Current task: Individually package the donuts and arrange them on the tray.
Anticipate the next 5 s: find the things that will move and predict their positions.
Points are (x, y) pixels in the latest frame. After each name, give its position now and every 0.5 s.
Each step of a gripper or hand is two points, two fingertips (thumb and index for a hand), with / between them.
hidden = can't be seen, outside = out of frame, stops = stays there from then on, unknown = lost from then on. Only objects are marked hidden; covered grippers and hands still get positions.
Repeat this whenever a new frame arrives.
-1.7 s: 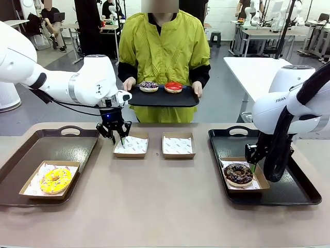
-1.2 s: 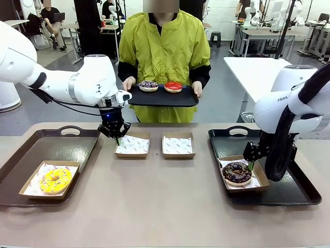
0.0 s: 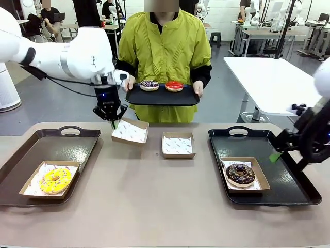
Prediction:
paper-lined cardboard box: (130, 131) (132, 122) (134, 112) (136, 104) (136, 104) (136, 105) (136, 106) (129, 106) (123, 106) (92, 108) (71, 112)
white-striped chocolate donut: (150, 85) (149, 86) (149, 86) (149, 84) (148, 75) (143, 91) (138, 106) (132, 106) (126, 106) (96, 108) (76, 113)
red glazed donut: (174, 86) (174, 86) (174, 86) (174, 86) (173, 87) (172, 87) (172, 87) (169, 88) (166, 88) (167, 89) (169, 88)
small black serving tray: (162, 95) (162, 95) (162, 96) (162, 96) (160, 96) (160, 96) (160, 96) (158, 96) (155, 96) (155, 97) (158, 96)
hand on the left: (130, 87)/(128, 91) (136, 88)/(138, 90) (141, 88)/(148, 89) (145, 86)/(156, 87) (144, 77)/(156, 78) (142, 80)/(152, 81) (140, 83)/(148, 84) (131, 88)/(134, 89) (122, 92)/(119, 94) (123, 93)/(120, 96) (126, 92)/(123, 95)
hand on the right: (197, 92)/(200, 96) (197, 93)/(199, 96) (197, 93)/(199, 97) (196, 94)/(199, 97) (195, 95)/(197, 98) (194, 94)/(197, 98) (194, 94)/(197, 98) (191, 94)/(194, 98) (188, 94)/(191, 98) (189, 94)/(192, 98) (191, 93)/(195, 97)
robot's left gripper: (115, 127)/(115, 127) (116, 103)/(116, 103) (120, 102)/(120, 102) (120, 102)/(120, 102) (120, 101)/(120, 101) (120, 101)/(120, 101) (120, 101)/(120, 101) (120, 101)/(120, 101) (110, 101)/(110, 101) (76, 101)/(76, 101) (54, 105)/(54, 105)
robot's right gripper: (299, 168)/(274, 160) (318, 163)/(315, 151) (329, 172)/outside (329, 164)/outside (329, 165)/outside (329, 165)/outside (329, 165)/outside (329, 165)/outside (310, 151)/(313, 128) (246, 122)/(236, 102) (215, 131)/(198, 118)

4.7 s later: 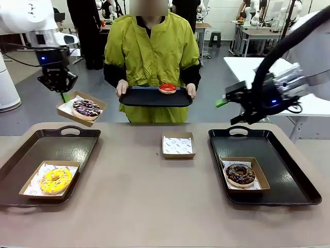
paper-lined cardboard box: (82, 109) (64, 115) (61, 118) (61, 119) (60, 126) (59, 129) (58, 132) (60, 133) (60, 136) (61, 137) (60, 139)
white-striped chocolate donut: (86, 109) (69, 116) (67, 120) (67, 120) (65, 127) (64, 130) (64, 132) (65, 133) (65, 136) (66, 138) (63, 140)
robot's left gripper: (66, 102)/(66, 102) (47, 109)/(47, 109) (45, 114)/(45, 114) (45, 113)/(45, 113) (43, 121)/(43, 121) (42, 125)/(42, 125) (42, 127)/(42, 127) (44, 129)/(44, 129) (44, 132)/(44, 133) (46, 134)/(45, 134) (45, 135)/(43, 135)
robot's right gripper: (230, 123)/(216, 107) (213, 136)/(195, 125) (212, 138)/(194, 127) (213, 138)/(194, 127) (205, 142)/(185, 135) (203, 143)/(183, 137) (202, 142)/(182, 137) (209, 145)/(188, 142) (203, 144)/(182, 142) stops

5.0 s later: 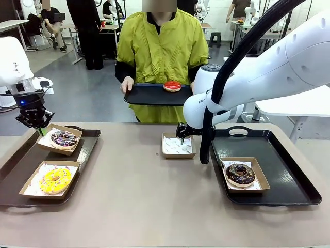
paper-lined cardboard box: (178, 146) (178, 146) (178, 145) (176, 144) (174, 131) (172, 120) (172, 117) (171, 113) (170, 112) (170, 114) (170, 115)
red glazed donut: (172, 86) (172, 86) (172, 86) (172, 86) (172, 85) (171, 84) (170, 81) (169, 79) (168, 85) (167, 99) (167, 112)
hand on the left: (129, 89)/(125, 93) (129, 89)/(125, 93) (129, 89)/(125, 93) (126, 84)/(122, 91) (143, 76)/(146, 78) (158, 74)/(166, 71) (161, 77)/(170, 73) (165, 79)/(174, 76) (158, 83)/(164, 82) (144, 87)/(145, 90) (130, 92)/(125, 99)
robot's left gripper: (45, 135)/(43, 135) (48, 136)/(40, 136) (53, 135)/(34, 135) (54, 134)/(32, 134) (47, 115)/(28, 126) outside outside stops
robot's right gripper: (201, 146)/(183, 144) (199, 147)/(186, 146) (193, 146)/(191, 146) (192, 145)/(192, 145) (188, 129)/(188, 129) (189, 115)/(189, 115) (187, 110)/(187, 110) stops

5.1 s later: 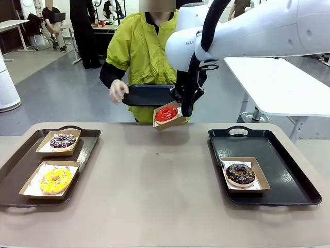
paper-lined cardboard box: (170, 115) (194, 117) (218, 118) (242, 119) (243, 123) (243, 125) (253, 135) (252, 139) (252, 143) (251, 146) (251, 146)
red glazed donut: (167, 115) (190, 116) (213, 117) (236, 118) (236, 123) (237, 125) (247, 135) (247, 138) (246, 141) (246, 145) (246, 145)
small black serving tray: (158, 96) (158, 96) (157, 97) (156, 98) (185, 91) (211, 82) (226, 79) (242, 84) (257, 90) (273, 95) (275, 95)
hand on the left: (127, 92)/(121, 100) (126, 93)/(121, 100) (124, 94)/(120, 99) (123, 94)/(120, 98) (155, 94)/(154, 99) (194, 86)/(195, 92) (226, 84)/(229, 89) (242, 91)/(246, 95) (258, 97)/(262, 102) (274, 104)/(279, 108) (278, 104)/(283, 108)
hand on the right: (192, 92)/(195, 96) (191, 92)/(194, 96) (190, 92)/(194, 96) (189, 92)/(193, 97) (209, 82)/(214, 85) (221, 71)/(226, 72) (223, 66)/(228, 66) (235, 73)/(240, 71) (247, 79)/(252, 76) (259, 85)/(265, 81) (259, 85)/(264, 81)
robot's right gripper: (185, 110)/(185, 110) (217, 96)/(217, 96) (254, 96)/(254, 96) (257, 117)/(257, 117) (258, 123)/(258, 123) (258, 124)/(258, 124) (268, 134)/(268, 134) (267, 141)/(267, 141) (267, 145)/(262, 144) (272, 143)/(258, 141) (277, 142)/(255, 139)

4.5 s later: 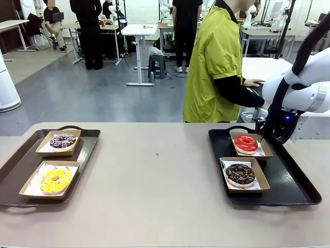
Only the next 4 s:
small black serving tray: (273, 95) (275, 95) (277, 95) (279, 95) stops
hand on the left: (274, 104)/(279, 108) (278, 104)/(283, 108) (282, 104)/(287, 109) (284, 103)/(289, 109) (284, 103)/(290, 109) (285, 103)/(290, 109) (285, 103)/(289, 109) stops
robot's right gripper: (272, 143)/(258, 141) (277, 142)/(255, 139) (289, 138)/(266, 131) outside/(326, 109) outside/(329, 118) (325, 136)/(326, 116) stops

